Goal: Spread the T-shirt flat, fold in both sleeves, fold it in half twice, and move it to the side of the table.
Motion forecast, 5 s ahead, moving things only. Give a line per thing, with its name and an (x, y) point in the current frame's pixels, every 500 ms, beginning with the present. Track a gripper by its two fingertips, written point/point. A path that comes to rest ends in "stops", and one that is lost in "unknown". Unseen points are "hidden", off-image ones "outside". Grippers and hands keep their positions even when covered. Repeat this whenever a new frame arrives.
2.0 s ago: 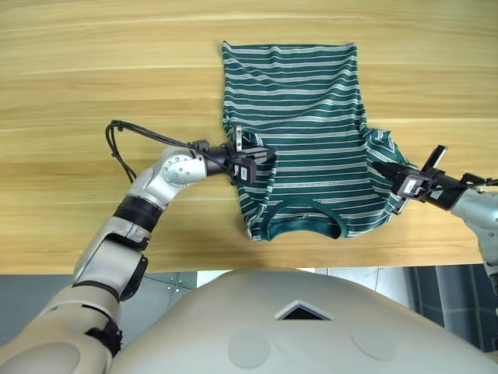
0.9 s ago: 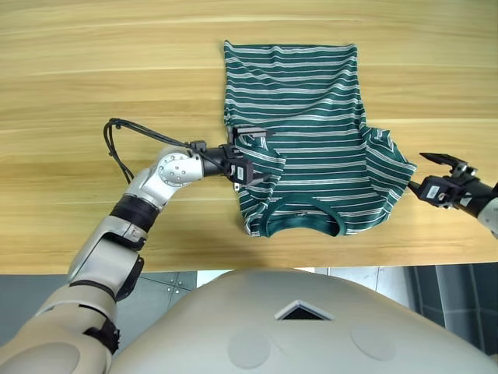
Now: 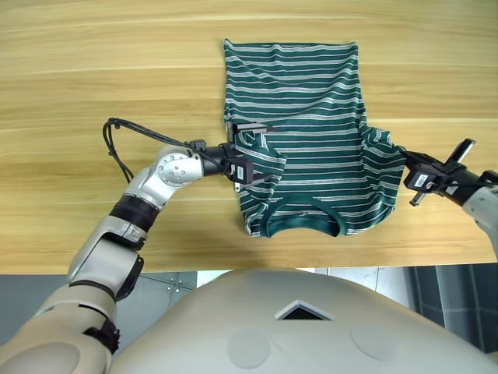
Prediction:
left gripper: (276, 129)/(273, 175) (276, 129)/(273, 175) (278, 129)/(275, 175) (278, 129)/(275, 175) (279, 128)/(276, 175) (280, 128)/(277, 175) (274, 127)/(271, 174) (233, 115)/(237, 169) (216, 163)/(215, 211) (225, 196)/(218, 238) (240, 206)/(229, 244)
right gripper: (401, 150)/(399, 154) (368, 152)/(366, 156) (341, 150)/(339, 153) (319, 141)/(311, 164) (385, 131)/(359, 172) (376, 151)/(355, 196) (351, 164)/(336, 207) (383, 137)/(356, 184) (379, 172)/(365, 217) (361, 198)/(359, 240) (346, 205)/(348, 243)

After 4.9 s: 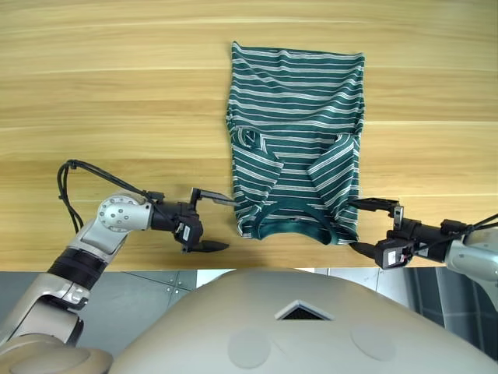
green striped T-shirt: (296, 143) (294, 145) (291, 146) (287, 153) (274, 162) (275, 131) (272, 112) (268, 102) (267, 101) (270, 111) (261, 132)
left gripper: (240, 205)/(230, 245) (236, 211)/(228, 239) (232, 217)/(227, 233) (226, 228)/(225, 233) (213, 221)/(211, 228) (220, 125)/(221, 131) (209, 72)/(212, 76) (189, 51)/(205, 55) (125, 9)/(179, 8) (149, 45)/(163, 41) (152, 36)/(166, 38)
right gripper: (346, 203)/(349, 244) (345, 213)/(347, 241) (343, 223)/(345, 238) (341, 235)/(342, 240) (356, 208)/(355, 214) (346, 120)/(345, 126) (328, 64)/(326, 69) (315, 58)/(318, 62) (352, 23)/(372, 30) (337, 89)/(321, 135) (303, 85)/(287, 133)

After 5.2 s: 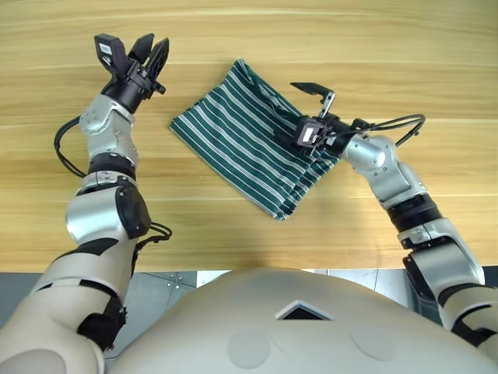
green striped T-shirt: (257, 140) (269, 144) (256, 182) (260, 161) (265, 130) (263, 130) (262, 131) (262, 131) (262, 131) (261, 139) (267, 170)
left gripper: (153, 33)/(167, 37) (159, 43)/(173, 48) (162, 50)/(176, 54) (170, 53)/(184, 58) (177, 52)/(191, 60) (200, 110)/(207, 127) (225, 183)/(224, 212) (228, 161)/(229, 199) (231, 174)/(229, 197) (225, 191)/(223, 198) (227, 217)/(225, 224)
right gripper: (290, 83)/(273, 132) (308, 90)/(284, 139) (257, 119)/(245, 174) (253, 78)/(240, 128) (293, 25)/(258, 69) (303, 84)/(279, 125) (308, 174)/(312, 217) (313, 143)/(313, 182) (311, 161)/(312, 180) (308, 178)/(310, 184) (318, 205)/(320, 211)

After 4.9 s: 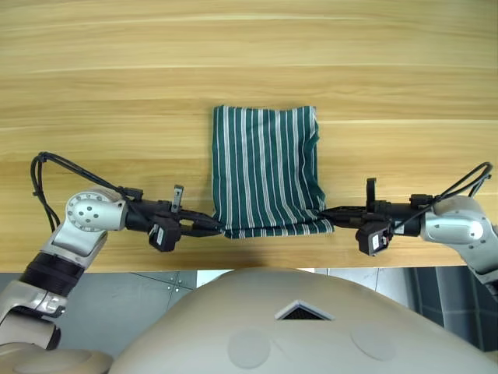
green striped T-shirt: (268, 172) (261, 161) (258, 140) (253, 117) (251, 108) (251, 108) (250, 110) (249, 110) (254, 106) (265, 103) (271, 124)
left gripper: (226, 225)/(224, 231) (231, 185)/(230, 193) (214, 120)/(215, 126) (196, 86)/(205, 90) (197, 86)/(207, 89) (211, 102)/(215, 105) (213, 114)/(213, 118) (206, 132)/(206, 136) (203, 138)/(202, 142) (198, 172)/(197, 175) (233, 166)/(233, 169)
right gripper: (318, 213)/(321, 218) (317, 175)/(318, 180) (308, 124)/(309, 129) (315, 81)/(306, 90) (297, 71)/(286, 80) (260, 82)/(255, 88) (243, 101)/(242, 104) (243, 101)/(242, 104) (259, 88)/(258, 91) (275, 85)/(274, 89) (276, 104)/(275, 108)

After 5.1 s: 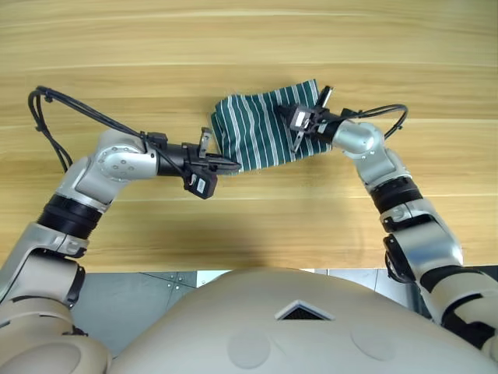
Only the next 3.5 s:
green striped T-shirt: (272, 128) (272, 128) (270, 128) (269, 128) (265, 122) (427, 91) (449, 108) (450, 108)
left gripper: (240, 164)/(240, 168) (235, 140)/(235, 143) (234, 99)/(234, 102) (232, 58)/(232, 61) (223, 40)/(223, 43) (187, 68)/(189, 71) (141, 79)/(145, 80) (110, 81)/(113, 81)
right gripper: (276, 108)/(275, 111) (254, 137)/(254, 140) (257, 136)/(256, 139) (259, 134)/(258, 138) (234, 132)/(233, 136) (412, 64)/(415, 65) (417, 68)/(420, 70) (324, 17)/(328, 17)

